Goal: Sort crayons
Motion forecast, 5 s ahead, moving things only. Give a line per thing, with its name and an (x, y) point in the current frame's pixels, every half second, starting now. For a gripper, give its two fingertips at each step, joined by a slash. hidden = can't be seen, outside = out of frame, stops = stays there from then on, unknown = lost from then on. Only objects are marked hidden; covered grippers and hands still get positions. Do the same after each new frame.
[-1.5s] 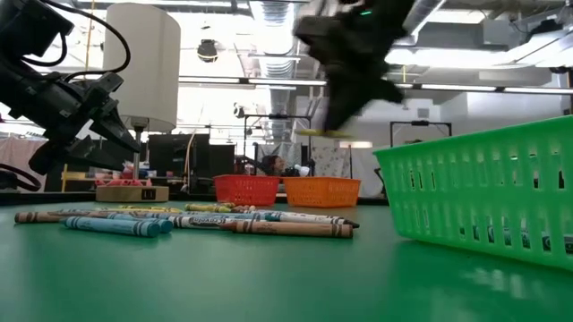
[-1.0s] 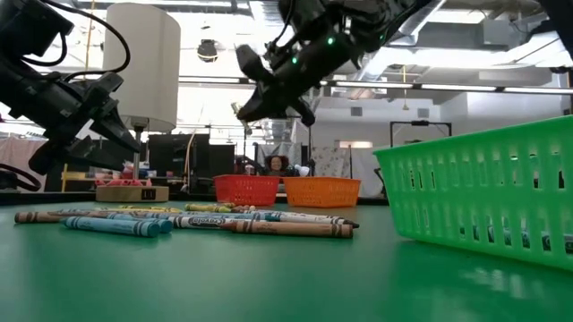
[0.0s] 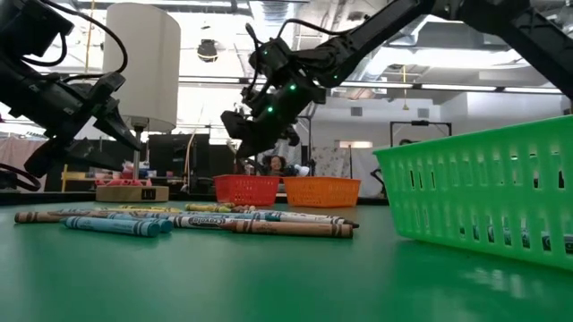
yellow crayon: (239, 157) (244, 163) (250, 168) hidden hidden hidden hidden hidden hidden hidden hidden
robot's left gripper: (125, 167)/(141, 150) (125, 167)/(142, 148) (125, 166)/(142, 147) (125, 166)/(142, 148) (124, 169)/(140, 152) (160, 114)/(163, 93) (159, 103)/(153, 77) (160, 111)/(154, 86) (164, 110)/(161, 86) (164, 112)/(164, 87) (164, 113)/(165, 88)
robot's right gripper: (239, 155)/(239, 155) (254, 160)/(254, 160) (248, 166)/(248, 166) (246, 170)/(249, 171) (238, 143)/(243, 143) (257, 42)/(262, 46) outside (283, 48)/(289, 51) (236, 69)/(236, 75) (280, 45)/(278, 52) outside

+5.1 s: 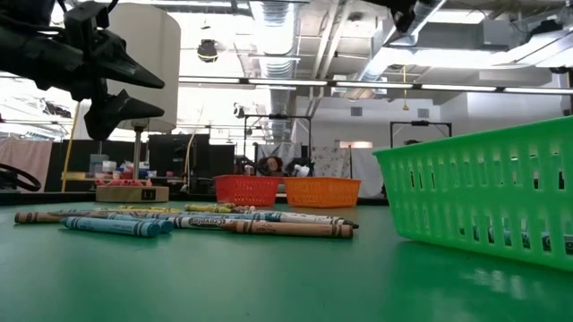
robot's left gripper: (165, 113)/(166, 88) (165, 115)/(169, 91) (165, 116)/(169, 93) (165, 116)/(169, 92) (165, 116)/(169, 92) (165, 116)/(170, 94) (165, 117)/(171, 94) (165, 117)/(170, 94) (165, 117)/(169, 93) (164, 103)/(169, 82) (156, 96)/(160, 74)
robot's right gripper: outside (321, 39)/(321, 47) (291, 29)/(291, 38) outside (367, 0)/(366, 9) (355, 1)/(355, 10) outside outside outside outside outside

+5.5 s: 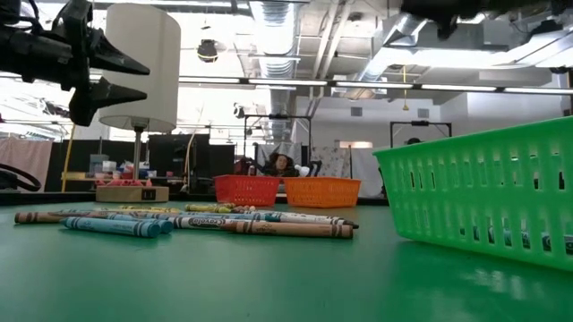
robot's left gripper: (149, 94)/(152, 73) (147, 101)/(152, 81) (143, 113)/(149, 94) (142, 117)/(148, 99) (141, 118)/(148, 99) (141, 120)/(146, 100) (139, 123)/(146, 104) (139, 125)/(146, 105) (138, 125)/(146, 106) stops
robot's right gripper: (391, 5)/(389, 11) (390, 9)/(388, 16) (389, 12)/(387, 19) (385, 19)/(384, 26) (335, 48)/(336, 55) (256, 68)/(258, 70) (220, 125)/(219, 124) (224, 170)/(221, 167) (216, 184)/(213, 181) (218, 197)/(214, 193) (228, 214)/(223, 210)

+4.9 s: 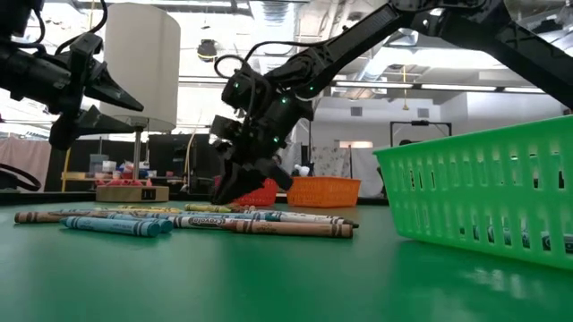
yellow crayon: (226, 207) (256, 207) (257, 207) (257, 207) (257, 207) (257, 207) (245, 182) (226, 140) (229, 124) (237, 156) (248, 174)
yellow crayon: (244, 208) (286, 211) (317, 212) (342, 213) (363, 214) (380, 215) (386, 215) stops
robot's right gripper: (223, 211)/(218, 207) (226, 191)/(223, 189) (253, 173)/(249, 171) (253, 189)/(248, 188) (258, 215)/(252, 213) (261, 217)/(261, 217) (251, 177)/(251, 177) (224, 135)/(224, 135) (233, 123)/(233, 123) (240, 154)/(240, 154) (249, 174)/(249, 174)

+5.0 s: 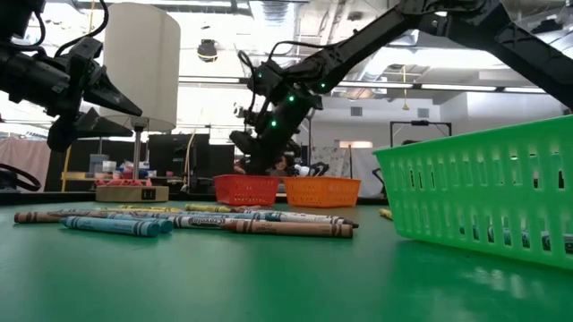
yellow crayon: (389, 215) (389, 215) (389, 215) (389, 215) (389, 215) (389, 215) (389, 215) (386, 214) (319, 173) (252, 130) (241, 155)
robot's right gripper: (249, 174)/(249, 174) (244, 168)/(252, 169) (260, 130)/(267, 132) (326, 146)/(335, 144) (385, 152)/(397, 148) (386, 186)/(402, 187) (378, 218)/(394, 218) (382, 223)/(383, 223) (322, 178)/(322, 178) (240, 118)/(240, 118) (241, 153)/(241, 153)

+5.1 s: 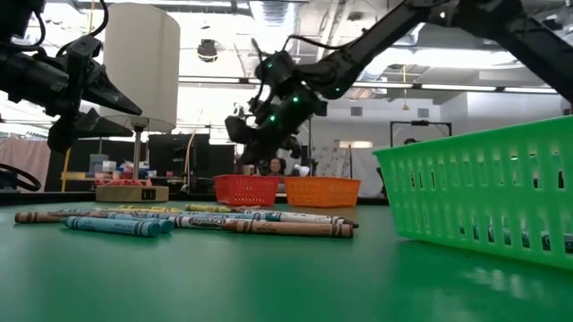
robot's right gripper: (242, 160)/(242, 160) (238, 165)/(247, 166) (244, 112)/(252, 118) (283, 89)/(296, 96) (229, 75)/(242, 83) (256, 149)/(271, 152) (266, 196)/(279, 197) (258, 196)/(270, 197) (257, 195)/(270, 197) (259, 195)/(271, 196) (259, 202)/(271, 203)

